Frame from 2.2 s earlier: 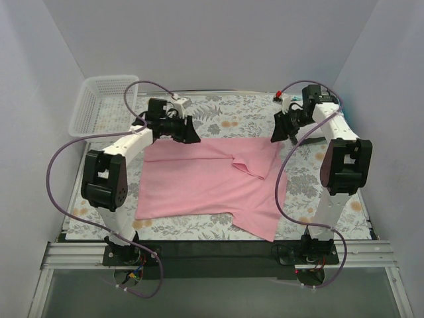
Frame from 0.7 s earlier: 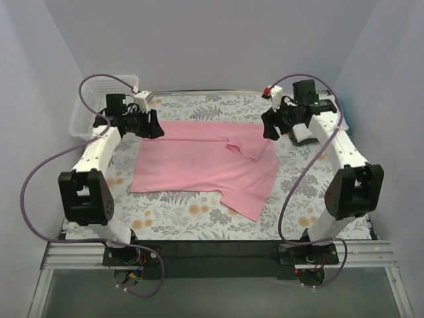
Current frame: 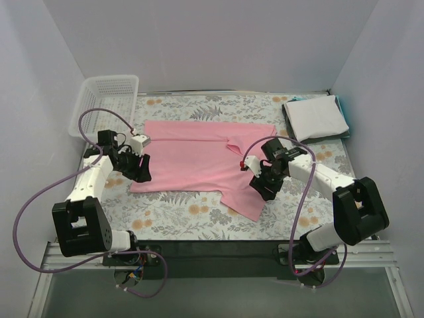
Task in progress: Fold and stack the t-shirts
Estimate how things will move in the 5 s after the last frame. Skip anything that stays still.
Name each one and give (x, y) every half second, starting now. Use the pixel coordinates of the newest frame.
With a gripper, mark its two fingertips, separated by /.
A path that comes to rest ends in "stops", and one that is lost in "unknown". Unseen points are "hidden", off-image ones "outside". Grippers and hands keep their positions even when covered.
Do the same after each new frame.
pink t-shirt: (208, 160) (208, 160) (208, 161) (209, 162) (208, 158) (208, 154) stops
robot's left gripper: (143, 174)/(151, 179) (137, 187)/(145, 194) (137, 192)/(138, 194) (135, 191)/(136, 192) (134, 158)/(136, 159) (143, 152)/(144, 153) (138, 143)/(146, 147) (148, 139)/(157, 143) (151, 149)/(159, 151) stops
robot's right gripper: (264, 199)/(269, 189) (266, 197)/(268, 193) (270, 197)/(270, 196) (276, 192)/(277, 191) (273, 159)/(274, 158) (270, 156)/(271, 155) (269, 148)/(275, 140) (265, 158)/(270, 150) (260, 176)/(267, 171) (262, 173)/(264, 172) (262, 151)/(263, 151)

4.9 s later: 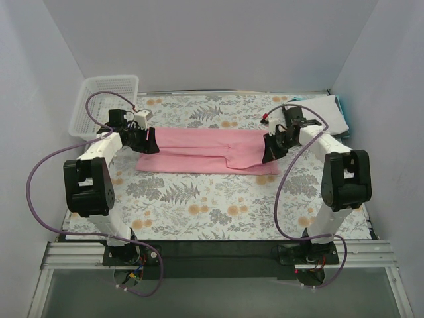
robot's left gripper: (150, 148)/(159, 151) (151, 149)/(160, 151) (150, 148)/(158, 149) (151, 140)/(159, 141) (155, 147)/(164, 149) (155, 148)/(164, 149) (151, 148)/(160, 149) (150, 147)/(157, 148) (148, 142)/(156, 143) (150, 137)/(157, 139) (157, 180)/(163, 183)
robot's right gripper: (262, 162)/(263, 162) (261, 137)/(262, 137) (263, 137)/(264, 137) (262, 137)/(266, 135) (235, 154)/(243, 152) (231, 148)/(234, 147) (230, 140)/(231, 140) (235, 140)/(243, 138) (261, 166)/(265, 163) (263, 148)/(267, 145) (253, 119)/(259, 115)

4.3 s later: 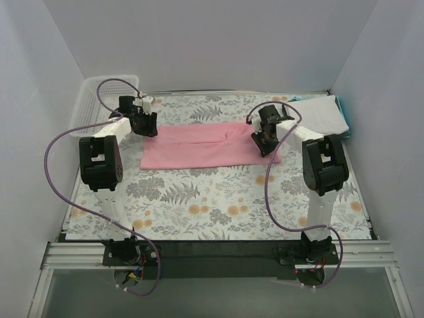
pink t-shirt: (209, 145) (208, 148) (206, 150) (205, 153) (216, 158) (224, 160) stops
robot's left gripper: (149, 132)/(157, 134) (150, 166)/(155, 168) (166, 162)/(172, 166) (165, 167)/(170, 171) (186, 189)/(189, 194) (204, 198)/(208, 204) (196, 188)/(199, 200) (193, 213)/(192, 228) (203, 213)/(202, 225) (204, 217)/(204, 221) (201, 222)/(200, 224)
robot's right gripper: (263, 156)/(268, 153) (258, 125)/(263, 122) (252, 118)/(258, 113) (241, 133)/(245, 132) (241, 127)/(244, 126) (236, 123)/(243, 120) (250, 132)/(259, 115) (255, 212)/(254, 195) (253, 223)/(248, 208) (248, 217)/(247, 215) (249, 216)/(248, 215)

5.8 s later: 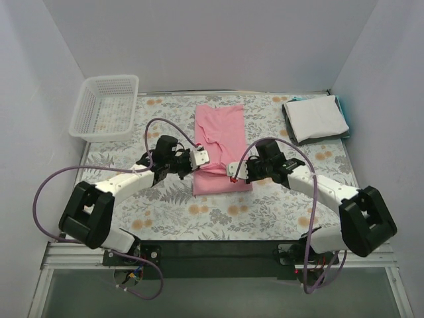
pink t-shirt: (222, 150) (221, 144) (221, 143) (221, 143) (221, 143) (216, 141) (216, 141) (217, 143) (218, 146) stops
robot's left gripper: (199, 167)/(199, 169) (198, 145)/(199, 147) (198, 140)/(200, 146) (198, 130)/(202, 136) (204, 148)/(208, 149) (194, 144)/(199, 145) (203, 168)/(206, 180) (201, 174)/(202, 181) (207, 198)/(207, 206) (194, 182)/(196, 194) (197, 175)/(198, 184)
robot's right gripper: (244, 170)/(244, 169) (240, 148)/(240, 147) (240, 150)/(240, 137) (238, 124)/(240, 121) (234, 142)/(235, 141) (237, 138)/(240, 136) (225, 122)/(228, 118) (221, 155)/(224, 150) (229, 169)/(234, 160) (243, 185)/(245, 169) (242, 184)/(242, 173)

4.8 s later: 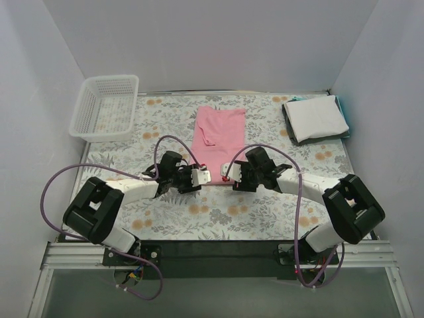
pink t-shirt: (219, 146) (216, 149) (213, 162) (211, 174) (211, 167) (211, 159) (211, 157) stops
robot's left gripper: (195, 176)/(197, 187) (197, 182)/(198, 185) (191, 206)/(191, 208) (188, 194)/(188, 196) (189, 151)/(189, 153) (191, 146)/(191, 147) (186, 139)/(189, 141) (189, 122)/(196, 129) (209, 137)/(214, 142) (206, 133)/(208, 134) (187, 130)/(193, 132)
robot's right gripper: (242, 185)/(243, 172) (242, 180)/(242, 179) (245, 204)/(244, 203) (244, 197)/(244, 195) (239, 159)/(239, 158) (234, 149)/(234, 146) (235, 142)/(239, 129) (236, 143)/(239, 140) (236, 155)/(239, 153) (235, 154)/(238, 152) (228, 141)/(231, 139)

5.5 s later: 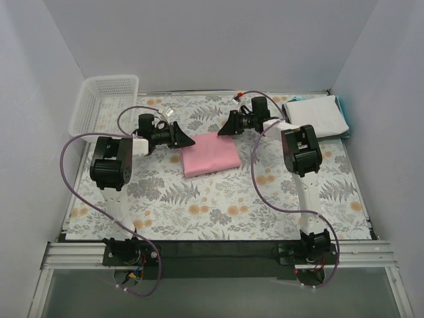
pink t-shirt: (210, 154) (207, 150) (207, 150) (207, 150) (207, 150) (204, 149) (202, 148) (203, 150) (207, 152) (217, 149) (253, 137)
robot's left gripper: (192, 143)/(195, 142) (185, 142)/(188, 140) (195, 165)/(197, 162) (191, 163)/(195, 162) (223, 159)/(228, 169) (229, 162)/(230, 164) (224, 155)/(226, 157) (225, 154)/(227, 156) (231, 159)/(232, 160) (229, 157)/(233, 161) (206, 144)/(216, 153)
robot's right gripper: (218, 133)/(221, 133) (219, 131)/(224, 130) (216, 155)/(220, 155) (221, 152)/(227, 151) (249, 142)/(260, 145) (248, 148)/(260, 155) (237, 146)/(245, 158) (224, 143)/(230, 156) (221, 134)/(226, 144) (226, 138)/(227, 139) (258, 120)/(259, 120)

